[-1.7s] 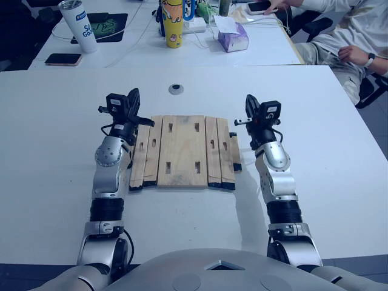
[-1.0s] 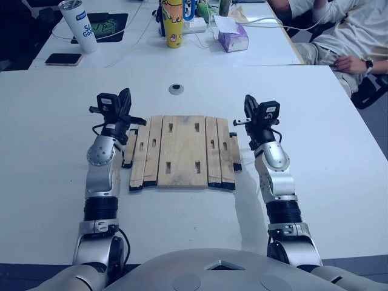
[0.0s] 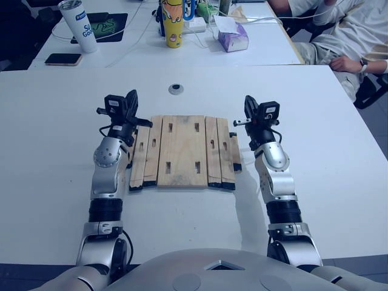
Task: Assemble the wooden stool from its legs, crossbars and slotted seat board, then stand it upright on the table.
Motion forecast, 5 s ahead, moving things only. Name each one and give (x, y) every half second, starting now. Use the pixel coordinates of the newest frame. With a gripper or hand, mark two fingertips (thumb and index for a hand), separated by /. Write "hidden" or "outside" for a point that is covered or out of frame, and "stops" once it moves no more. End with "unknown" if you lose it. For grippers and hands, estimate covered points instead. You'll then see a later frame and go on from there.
short wooden crossbar: (130, 149) (130, 149) (130, 149) (130, 149) (130, 148) (130, 148) (129, 147) (127, 146) (126, 145) (124, 143) (117, 131)
left gripper: (133, 90)/(136, 90) (129, 109)/(133, 111) (124, 128)/(130, 132) (119, 147)/(127, 152) (119, 148)/(129, 154) (118, 148)/(131, 156) (117, 148)/(132, 157) (113, 140)/(128, 149) (113, 143)/(128, 150) (114, 149)/(128, 155) (105, 141)/(117, 144)
right gripper: (246, 96)/(249, 95) (248, 99)/(250, 98) (249, 101)/(252, 101) (251, 104)/(253, 104) (251, 104)/(254, 103) (251, 103)/(254, 103) (252, 103)/(254, 103) (251, 103)/(254, 103) (251, 103)/(253, 103) (251, 103)/(254, 103) (252, 99)/(254, 98)
hand on the right: (333, 59)/(330, 65) (333, 60)/(330, 65) (333, 60)/(330, 65) (333, 60)/(329, 65) (345, 39)/(341, 43) (358, 18)/(353, 22) (367, 1)/(362, 4) (367, 1)/(362, 4) (364, 1)/(358, 3) (361, 1)/(354, 3) (363, 1)/(357, 5)

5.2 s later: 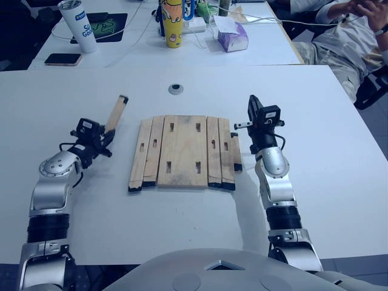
short wooden crossbar: (115, 116) (155, 88) (188, 98) (200, 105) (202, 106) (212, 113) (223, 122) (233, 130) stops
left gripper: (103, 127)/(115, 130) (141, 101)/(152, 107) (172, 109)/(181, 117) (183, 115)/(192, 124) (185, 115)/(194, 125) (168, 112)/(174, 119) (146, 108)/(150, 111) (128, 105)/(130, 105) (129, 103)/(131, 103) stops
right gripper: (250, 95)/(253, 95) (216, 91)/(218, 89) (206, 89)/(210, 87) (205, 87)/(209, 92) (207, 88)/(211, 92) (217, 96)/(221, 99) (229, 105)/(234, 108) (240, 114)/(246, 116) (246, 117)/(251, 119) stops

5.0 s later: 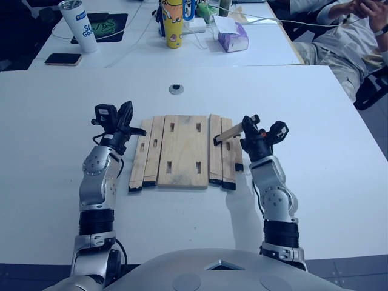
short wooden crossbar: (236, 130) (225, 126) (233, 127) (239, 126) (236, 127) (240, 126) stops
slotted wooden leg: (216, 149) (216, 147) (228, 147) (233, 145) stops
slotted wooden leg: (228, 153) (230, 153) (241, 151) (249, 149) stops
short wooden crossbar: (238, 152) hidden hidden hidden hidden (259, 145) stops
left gripper: (129, 101)/(131, 101) (130, 98)/(132, 98) (134, 96)/(136, 96) (134, 95)/(136, 96) (133, 97)/(136, 97) (135, 98)/(137, 98) (134, 98)/(136, 98) (132, 98)/(135, 98) (131, 102)/(134, 102) (130, 105)/(132, 105) (128, 106)/(131, 106)
right gripper: (245, 116)/(250, 118) (227, 109)/(235, 105) (232, 113)/(240, 110) (238, 113)/(245, 109) (230, 119)/(241, 112) (244, 45)/(259, 41) (241, 57)/(250, 55) (240, 73)/(244, 73) (244, 113)/(249, 112) (249, 153)/(254, 150) (245, 159)/(253, 154)

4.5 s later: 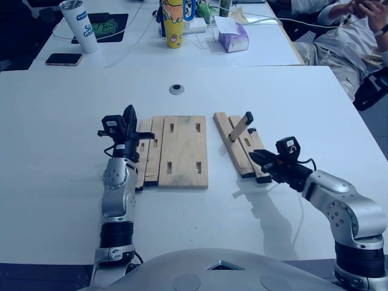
short wooden crossbar: (241, 127) (240, 127) (238, 128) (238, 127) (237, 127) (235, 128) (235, 129) (235, 129) (235, 126) (230, 108) (225, 101)
slotted wooden leg: (233, 145) (233, 145) (233, 144) (232, 144) (232, 144) (232, 145) (232, 144) (232, 144) (231, 141) (218, 116) (207, 102)
slotted wooden leg: (249, 149) (250, 148) (251, 146) (252, 145) (251, 144) (251, 144) (252, 140) (253, 139) (253, 139) (251, 140) (250, 141)
left gripper: (130, 105)/(132, 105) (128, 106)/(131, 106) (127, 106)/(130, 106) (126, 107)/(129, 107) (128, 106)/(130, 106) (129, 104)/(131, 104) (129, 104)/(132, 104) (129, 99)/(131, 99) (129, 97)/(132, 97) (159, 103)/(161, 103) (179, 107)/(182, 105)
right gripper: (249, 153)/(254, 150) (245, 159)/(253, 154) (241, 165)/(253, 159) (237, 169)/(252, 162) (239, 169)/(254, 160) (235, 169)/(249, 160) (235, 164)/(250, 156) (229, 156)/(245, 149) (229, 152)/(243, 145) (221, 132)/(236, 122) (214, 123)/(229, 110)

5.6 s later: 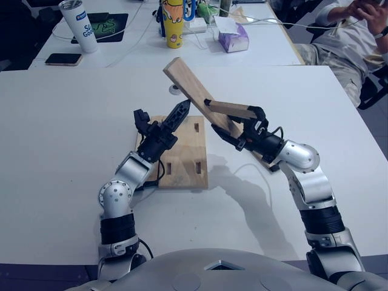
short wooden crossbar: (233, 110) (230, 109) (223, 117) (220, 116) (215, 110) (195, 112) (158, 78) (159, 82) (159, 83) (153, 78) (148, 80)
slotted wooden leg: (207, 101) (205, 102) (198, 112) (196, 115) (196, 118) (175, 121) (149, 99) (150, 103) (150, 104) (142, 98) (132, 97)
slotted wooden seat board: (184, 151) (184, 151) (184, 151) (184, 151) (184, 151) (184, 151) (184, 151) (183, 150) (182, 140) (184, 123) (181, 121)
slotted wooden leg: (154, 151) (154, 151) (154, 151) (154, 151) (154, 151) (154, 151) (154, 151) (153, 151) (151, 150) (148, 150) (146, 150)
left gripper: (185, 105)/(190, 100) (186, 108)/(191, 102) (184, 103)/(189, 95) (178, 100)/(181, 92) (175, 98)/(178, 93) (155, 103)/(158, 98) (120, 89)/(120, 83) (121, 92)/(121, 86) (121, 93)/(121, 87) (113, 87)/(113, 80) (104, 83)/(105, 77)
right gripper: (212, 124)/(227, 115) (210, 125)/(226, 115) (206, 132)/(221, 122) (206, 137)/(219, 124) (206, 137)/(217, 123) (205, 133)/(216, 116) (201, 162)/(206, 142) (196, 176)/(198, 158) (189, 172)/(193, 156) (184, 152)/(191, 137) (186, 144)/(195, 129)

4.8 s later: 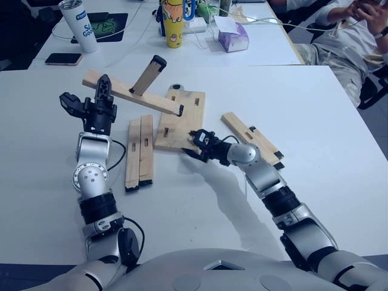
short wooden crossbar: (148, 76) (147, 86) (147, 97) (147, 100) (151, 101) (163, 104) (174, 109) (176, 112) (172, 116) (169, 115) (168, 115)
slotted wooden leg: (133, 94) (129, 101) (125, 108) (123, 109) (125, 109) (135, 105) (144, 102) (145, 102) (142, 106) (137, 106) (136, 106)
left gripper: (105, 81)/(105, 75) (102, 86)/(104, 80) (100, 91)/(103, 86) (99, 92)/(103, 86) (102, 92)/(106, 87) (114, 86)/(123, 82) (125, 82)/(139, 78) (128, 83)/(144, 79) (124, 89)/(140, 85) (113, 75)/(131, 74) (60, 21)/(90, 24)
right gripper: (181, 149)/(189, 133) (193, 138)/(203, 124) (205, 127)/(218, 115) (205, 127)/(218, 115) (203, 128)/(216, 116) (203, 127)/(217, 115) (206, 125)/(219, 113) (208, 123)/(222, 111) stops
hand on the right: (366, 3)/(358, 9) (368, 2)/(361, 7) (371, 2)/(364, 6) (373, 2)/(368, 7) (371, 2)/(365, 6) stops

